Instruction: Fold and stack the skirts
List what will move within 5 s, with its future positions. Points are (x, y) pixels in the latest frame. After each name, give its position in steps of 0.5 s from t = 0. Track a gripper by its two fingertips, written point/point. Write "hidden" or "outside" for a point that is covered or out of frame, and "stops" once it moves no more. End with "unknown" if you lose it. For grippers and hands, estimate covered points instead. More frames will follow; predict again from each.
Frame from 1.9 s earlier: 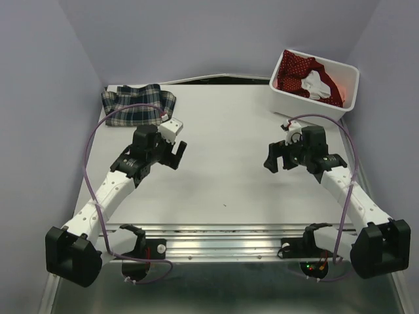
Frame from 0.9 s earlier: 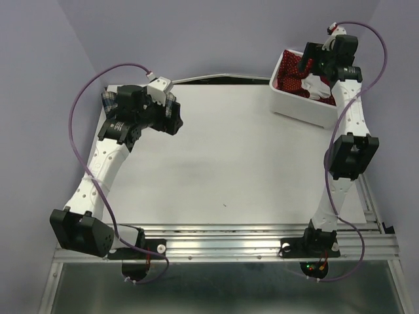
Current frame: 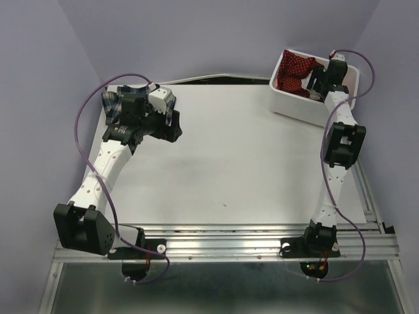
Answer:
red polka-dot skirt: (306, 80) (306, 80) (317, 73) (317, 68) (318, 65) (319, 64) (288, 159) (277, 187) (276, 188) (277, 188) (270, 189)
robot's left gripper: (163, 124)/(182, 132) (162, 126)/(181, 133) (158, 121)/(177, 127) (158, 120)/(176, 124) (159, 118)/(177, 123) (159, 116)/(177, 121) (157, 118)/(175, 124) (165, 135)/(181, 146) (168, 141)/(184, 150) (157, 141)/(173, 147) (155, 143)/(171, 149)
robot's right gripper: (313, 83)/(328, 87) (322, 81)/(322, 81) (346, 22)/(346, 22) (357, 4)/(357, 4) (349, 3)/(349, 3) outside (312, 66)/(312, 66) (286, 135)/(300, 139) (256, 148)/(266, 134) (250, 216)/(247, 199) (246, 213)/(246, 213)

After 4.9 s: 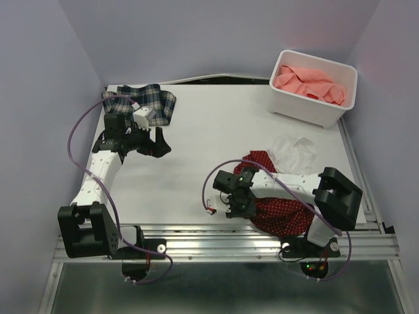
red polka-dot skirt: (277, 188) (227, 195) (188, 201) (197, 204) (199, 203) (199, 202) (200, 201) stops
robot's left gripper: (155, 143)/(171, 149) (152, 139)/(169, 145) (153, 145)/(168, 152) (176, 161)/(185, 174) (186, 175)/(184, 194) (198, 179)/(198, 197) (184, 145)/(186, 147) (194, 163)/(194, 163) (190, 154)/(193, 158) (182, 148)/(186, 160) (195, 173)/(192, 183)
robot's right gripper: (248, 216)/(247, 213) (197, 162)/(197, 162) (260, 207)/(260, 207) (252, 185)/(252, 185) (252, 184)/(252, 184) (252, 184)/(252, 184) (258, 176)/(258, 176) (257, 180)/(257, 180) (254, 188)/(254, 188) (251, 182)/(251, 182) (249, 178)/(249, 178)

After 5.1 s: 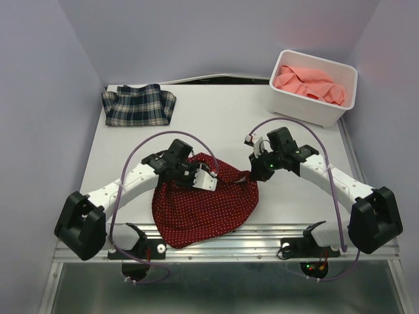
red polka-dot skirt: (200, 199) (200, 199) (200, 199) (200, 198) (199, 198) (199, 198) (215, 133) (225, 126) (231, 118) (220, 104) (221, 110)
robot's left gripper: (195, 172)/(193, 182) (196, 170)/(194, 179) (200, 167)/(198, 177) (192, 164)/(191, 169) (195, 159)/(194, 168) (195, 167)/(195, 167) (179, 93)/(179, 93) (178, 95)/(178, 95) (200, 90)/(200, 90) (179, 81)/(179, 81) (169, 85)/(169, 85)
robot's right gripper: (250, 178)/(250, 178) (251, 175)/(251, 175) (251, 175)/(251, 175) (254, 172)/(254, 172) (251, 173)/(252, 173) (252, 172)/(252, 172) (274, 113)/(274, 113) (263, 93)/(263, 93) (261, 68)/(261, 68) (273, 61)/(273, 61) (275, 65)/(275, 65)

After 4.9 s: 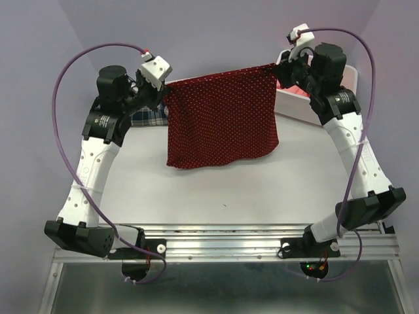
red polka-dot skirt: (222, 118) (219, 77) (227, 108) (231, 131) (231, 135) (229, 145) (227, 161) (227, 164) (220, 172) (216, 182) (217, 183)
robot's left gripper: (168, 87)/(168, 87) (167, 56)/(167, 56) (171, 99)/(175, 106) (184, 152)/(188, 177) (194, 145)/(202, 154) (186, 154)/(195, 159) (175, 140)/(186, 146) (173, 139)/(184, 146) (175, 143)/(186, 149) (200, 142)/(208, 150) (197, 132)/(206, 142)
robot's right gripper: (278, 66)/(278, 66) (267, 40)/(267, 40) (279, 81)/(280, 80) (271, 159)/(286, 140) (263, 148)/(271, 142) (262, 170)/(267, 163) (216, 192)/(218, 181) (256, 182)/(261, 173) (244, 212)/(246, 204) (216, 171)/(218, 164) (243, 122)/(249, 115)

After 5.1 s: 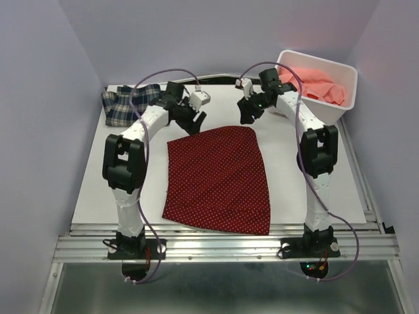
red polka-dot skirt: (217, 183) (217, 183) (217, 183) (216, 182) (227, 194) (227, 194) (227, 195) (233, 182) (226, 174) stops
robot's left gripper: (190, 122)/(200, 132) (176, 126)/(185, 134) (180, 139)/(180, 139) (180, 137)/(180, 137) (199, 202)/(199, 202) (197, 204)/(197, 204) (196, 203)/(196, 203) (189, 170)/(189, 170) (187, 105)/(193, 111) (174, 133)/(181, 141) (178, 179)/(180, 184)
robot's right gripper: (241, 122)/(247, 115) (240, 126)/(245, 118) (240, 131)/(240, 131) (250, 126)/(250, 126) (245, 116)/(254, 106) (220, 147)/(229, 138) (231, 149)/(231, 148) (254, 133)/(254, 133) (250, 112)/(267, 111) (247, 129)/(260, 123) (241, 169)/(249, 163)

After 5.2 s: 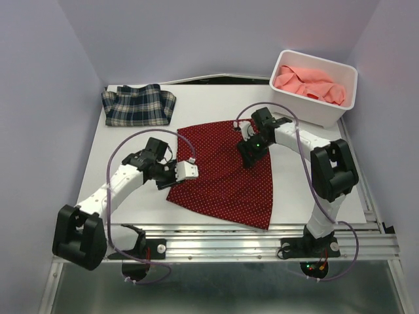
red polka-dot skirt: (224, 173) (223, 158) (223, 149) (222, 150) (222, 150) (221, 145) (215, 121) (217, 98) (234, 115) (229, 160) (225, 177)
robot's left gripper: (174, 180)/(175, 186) (181, 190)/(181, 191) (178, 160)/(180, 169) (182, 176)/(183, 187) (181, 182)/(183, 194) (186, 186)/(186, 186) (175, 117)/(175, 117) (157, 51)/(157, 51) (165, 106)/(165, 106) (176, 142)/(176, 142) (182, 132)/(182, 132)
robot's right gripper: (245, 167)/(252, 160) (239, 154)/(246, 147) (245, 145)/(253, 134) (270, 193)/(272, 181) (271, 197)/(273, 185) (268, 186)/(268, 186) (274, 110)/(274, 110) (292, 30)/(292, 30) (316, 57)/(316, 57) (311, 103)/(311, 103) (261, 110)/(261, 110)

